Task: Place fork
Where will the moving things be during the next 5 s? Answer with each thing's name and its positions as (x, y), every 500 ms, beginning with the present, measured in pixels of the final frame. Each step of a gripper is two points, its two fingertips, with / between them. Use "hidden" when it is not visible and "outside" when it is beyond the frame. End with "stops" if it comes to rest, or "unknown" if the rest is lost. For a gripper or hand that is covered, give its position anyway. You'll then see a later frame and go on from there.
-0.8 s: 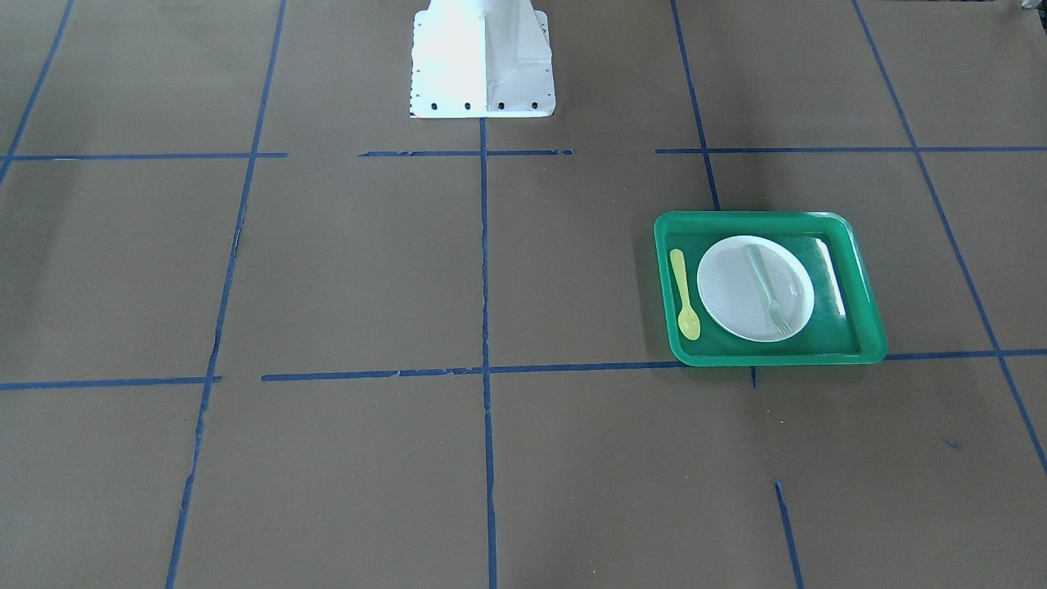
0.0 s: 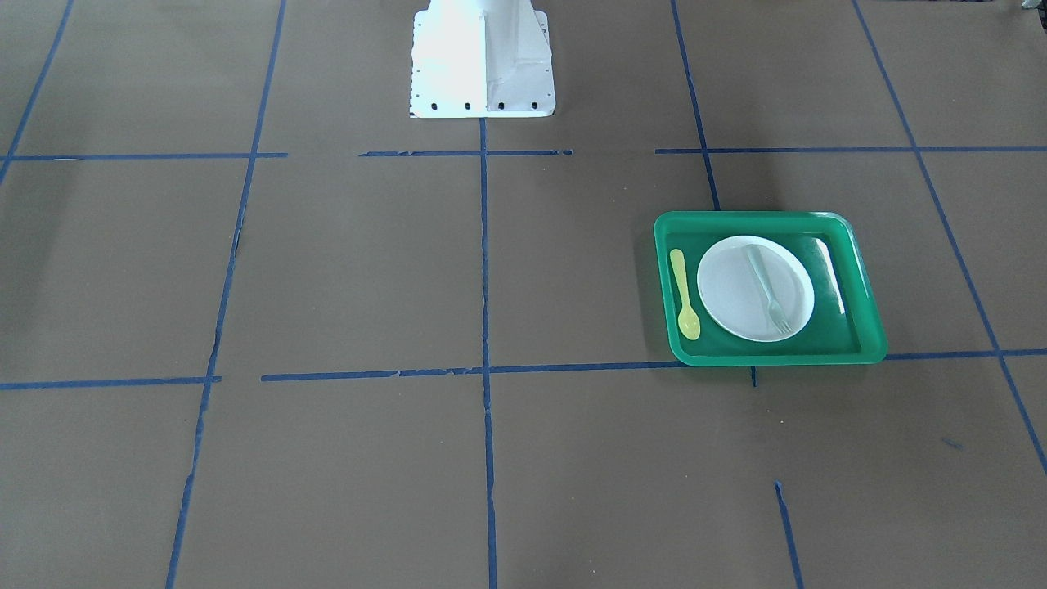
pale green fork: (767, 288) (767, 288) (767, 288) (767, 288) (767, 288) (767, 288) (768, 287) (778, 275) (788, 262) (817, 265) (844, 271)
robot's left gripper: outside outside/(999, 224) (892, 272)/(843, 274) (815, 293)/(767, 299) (799, 296)/(754, 301) (793, 293)/(751, 299) (776, 292)/(750, 295) (766, 293)/(762, 294) (786, 271)/(782, 272) (822, 269)/(817, 269) (836, 279)/(831, 279)

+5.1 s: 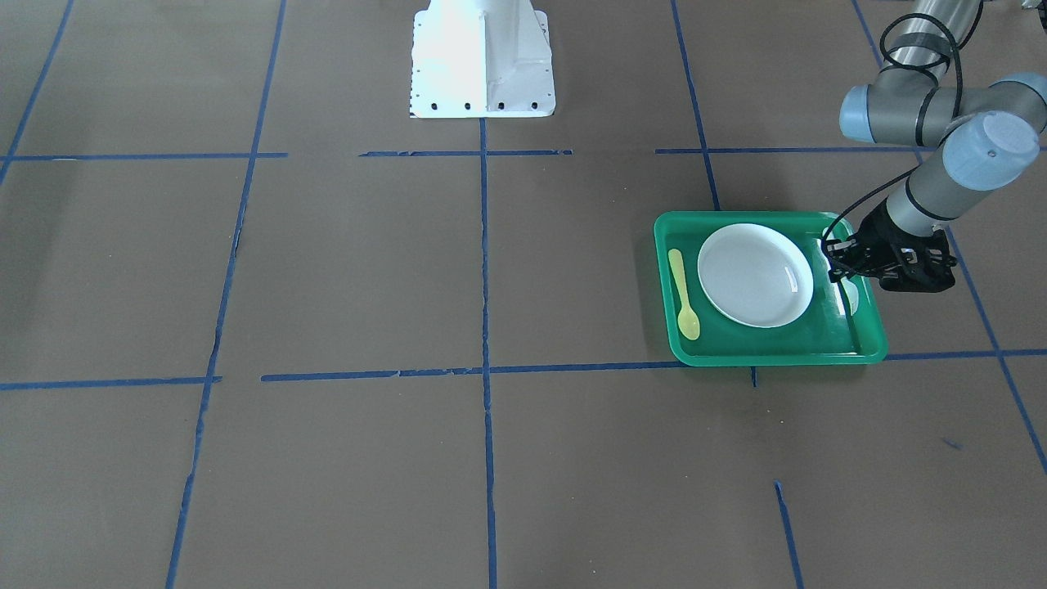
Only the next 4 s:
pale green fork: (844, 272) (833, 278) (823, 285) stops
robot's left gripper: (837, 281)/(832, 281) (860, 291)/(832, 291) (984, 304)/(924, 302) outside outside outside outside outside outside

